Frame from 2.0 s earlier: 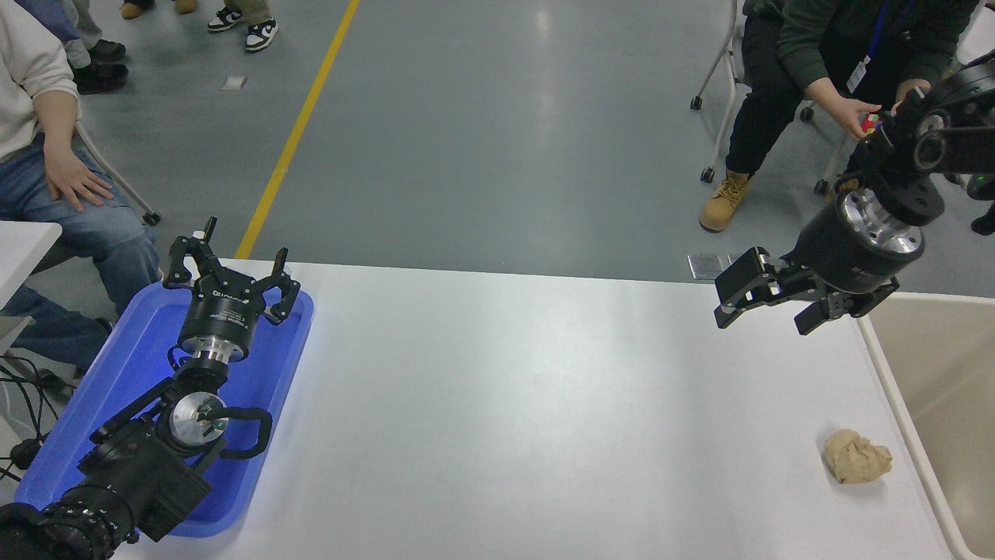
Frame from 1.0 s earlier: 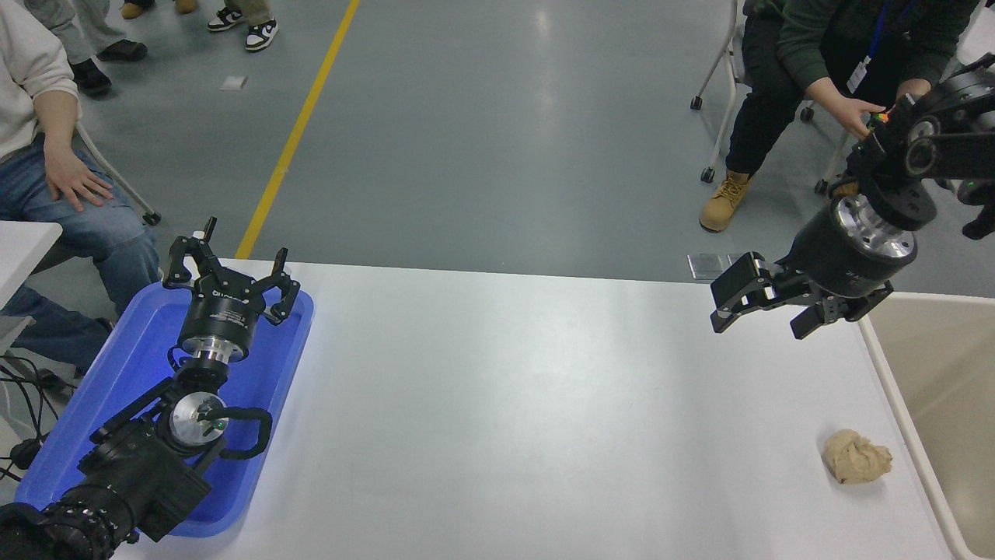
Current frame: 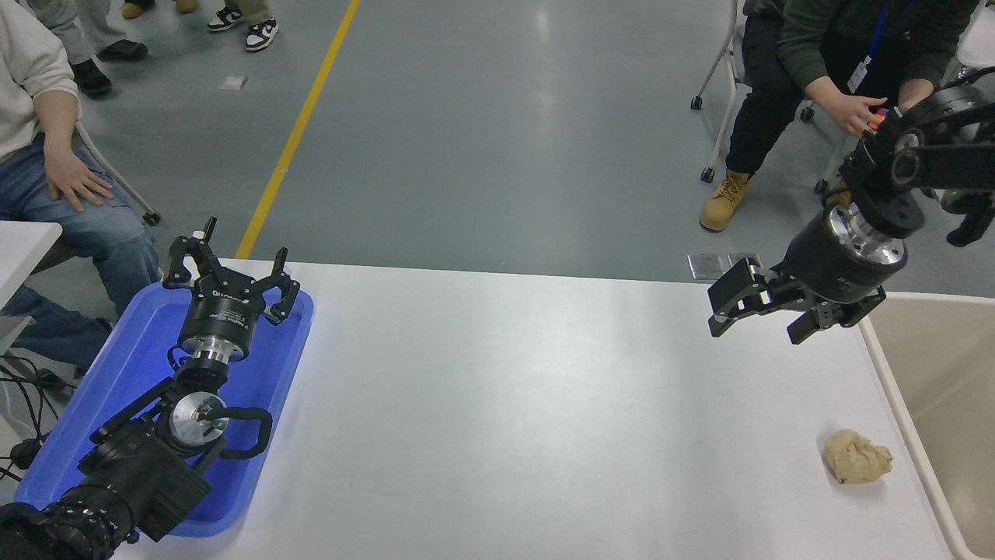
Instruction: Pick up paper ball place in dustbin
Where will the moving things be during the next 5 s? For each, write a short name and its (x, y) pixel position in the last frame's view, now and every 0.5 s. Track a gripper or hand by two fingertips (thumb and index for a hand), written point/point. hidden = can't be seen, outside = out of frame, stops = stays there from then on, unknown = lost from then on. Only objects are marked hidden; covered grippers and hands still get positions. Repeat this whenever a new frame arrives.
multicoloured puzzle cube: (883, 115) hidden hidden (883, 131) (886, 121) (882, 123) (875, 124) (877, 121) (874, 129) (871, 97) (862, 24)
left hand of person in green top: (886, 100)/(881, 120) (874, 114)/(868, 132) (873, 115)/(868, 132) (883, 120)/(880, 132) (877, 110)/(875, 132) (875, 114)/(871, 137) (871, 120)/(871, 145) (871, 120)/(874, 142) (877, 117)/(871, 143) (868, 81)/(866, 108) (855, 16)/(858, 39)
right hand of person in green top: (899, 106)/(894, 128) (899, 106)/(894, 128) outside (891, 120)/(886, 141) (891, 109)/(892, 132) (894, 109)/(889, 135) (881, 110)/(888, 135) (881, 109)/(881, 131) (875, 109)/(883, 140) (883, 92)/(875, 120) (839, 79)/(833, 99)
robot's right gripper: (716, 330)/(789, 337) (716, 313)/(789, 320) (718, 295)/(791, 303) (770, 256)/(842, 267) (811, 278)/(883, 296) (838, 353)/(909, 369) (838, 406)/(908, 424) (834, 424)/(902, 444) (827, 435)/(892, 458) (821, 438)/(867, 453) (850, 438)/(850, 438)

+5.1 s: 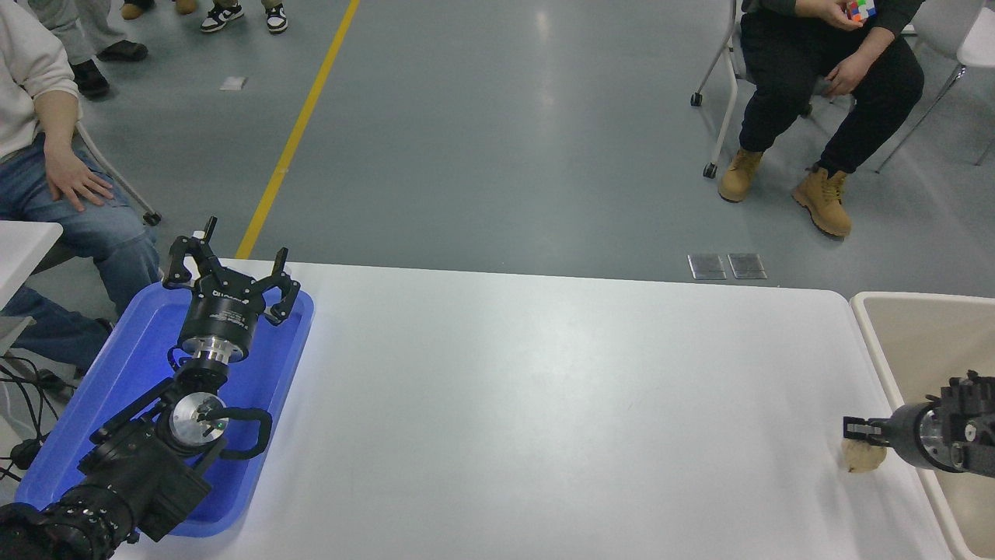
crumpled brown paper ball: (866, 450) (874, 425) (876, 359) (883, 287) (884, 254) (918, 256) (993, 261) hidden hidden hidden hidden
multicoloured puzzle cube: (860, 9) (877, 42) (916, 76) hidden hidden hidden hidden hidden hidden hidden hidden
left hand of person in green top: (852, 3)/(857, 25) (874, 29)/(879, 54) (913, 65)/(914, 87) outside outside outside outside outside outside outside outside
right hand of person in green top: (830, 76)/(824, 95) (820, 86)/(818, 102) (856, 82)/(851, 96) (959, 36)/(953, 51) outside outside outside outside outside outside outside
robot's right gripper: (858, 433)/(858, 433) (872, 413)/(872, 413) (868, 341)/(868, 341) (873, 260)/(873, 260) (868, 228)/(868, 228) (899, 228)/(899, 228) outside outside outside outside outside

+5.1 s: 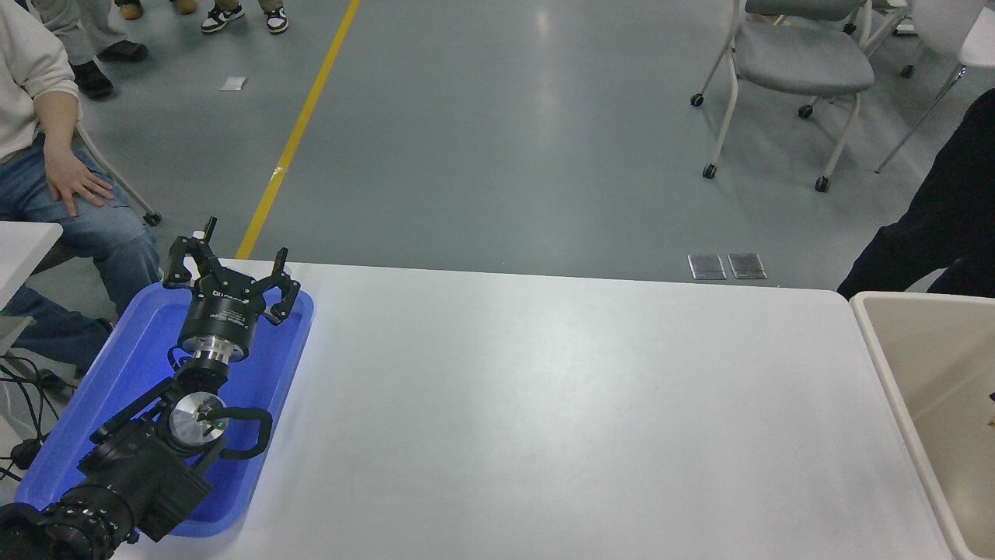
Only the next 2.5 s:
left hand of person in green top: outside outside outside (878, 174)/(864, 184) (977, 244)/(951, 256) (952, 230)/(919, 242)
robot's right gripper: outside outside (906, 202)/(934, 255) (892, 114)/(866, 177) (905, 135)/(851, 187) (888, 191)/(830, 233)

